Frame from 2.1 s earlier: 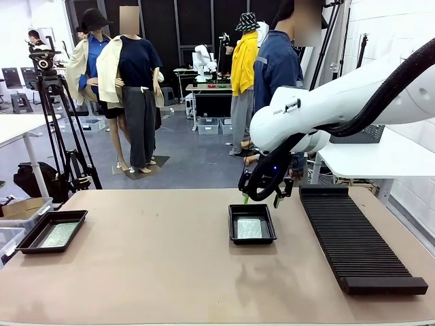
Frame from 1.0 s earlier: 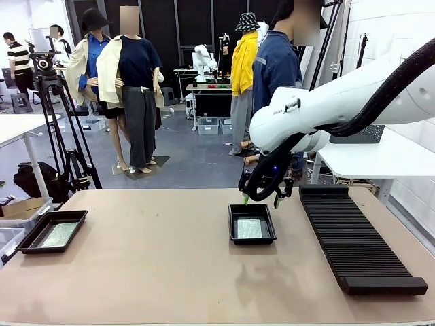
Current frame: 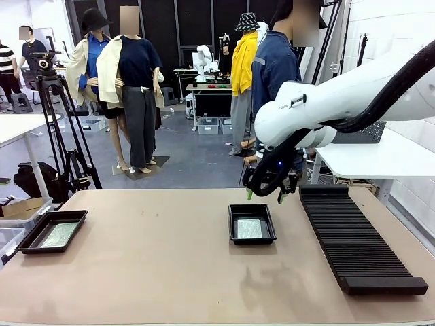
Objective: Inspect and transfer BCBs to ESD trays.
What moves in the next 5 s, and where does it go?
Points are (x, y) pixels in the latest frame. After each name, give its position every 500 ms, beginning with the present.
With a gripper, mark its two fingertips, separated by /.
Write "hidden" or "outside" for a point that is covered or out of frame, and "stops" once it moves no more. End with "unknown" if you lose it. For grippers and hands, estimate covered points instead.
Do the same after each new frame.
robot's left gripper: outside/(10, 181) (44, 140)/(48, 168) (93, 135)/(86, 162) (140, 141)/(126, 165) (175, 155)/(154, 175) (198, 176)/(172, 190) (211, 194)/(184, 204) (228, 206)/(201, 215) (239, 208)/(213, 217) (244, 212)/(219, 221) (243, 216)/(219, 224)
robot's right gripper: (280, 201)/(252, 196) (307, 186)/(280, 175) (333, 181)/(310, 164) (351, 178)/(335, 155) (365, 185)/(356, 160) (374, 186)/(372, 159) stops

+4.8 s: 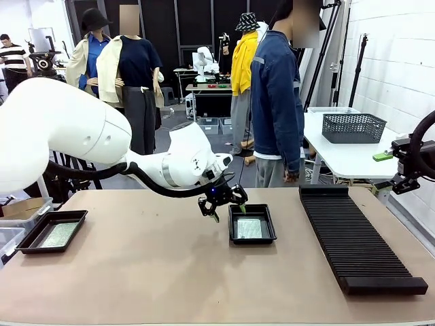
black tray with circuit board: (251, 224) (251, 224) (251, 224) (251, 224) (251, 225) (251, 225) (248, 224) (235, 225) (217, 226) (197, 224) (177, 225)
robot's left gripper: (244, 213)/(220, 221) (245, 218)/(221, 226) (244, 221)/(226, 226) (238, 224)/(231, 226) (234, 226)/(233, 226) (234, 226)/(233, 226) (234, 226)/(233, 226) (218, 225)/(217, 225) (201, 225)/(200, 225) (182, 224)/(181, 224) (161, 225)/(160, 226)

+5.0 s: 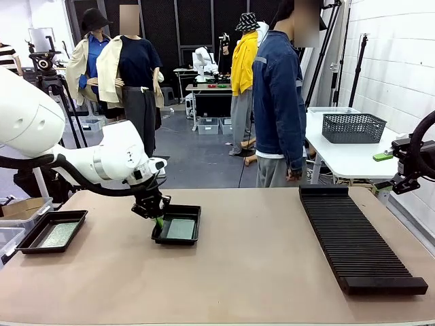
black tray with circuit board: (177, 225) (162, 224) (142, 229) (123, 234) (109, 234) stops
robot's left gripper: (161, 225)/(160, 226) (143, 225)/(143, 225) (124, 231)/(124, 231) (104, 235)/(104, 235) (90, 236)/(89, 236) (96, 234)/(90, 235) (103, 217)/(85, 220) (106, 209)/(80, 214) stops

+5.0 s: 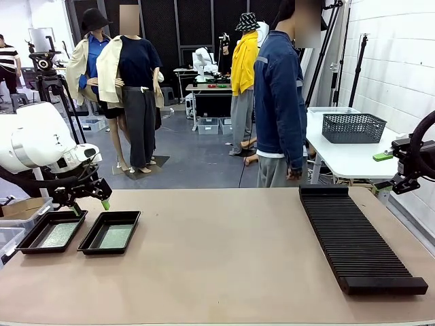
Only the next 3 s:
robot's left gripper: (106, 209)/(80, 214) (106, 203)/(80, 210) (81, 182)/(60, 198) (52, 165)/(41, 188) (34, 158)/(34, 184) (25, 152)/(29, 179) (25, 153)/(30, 180)

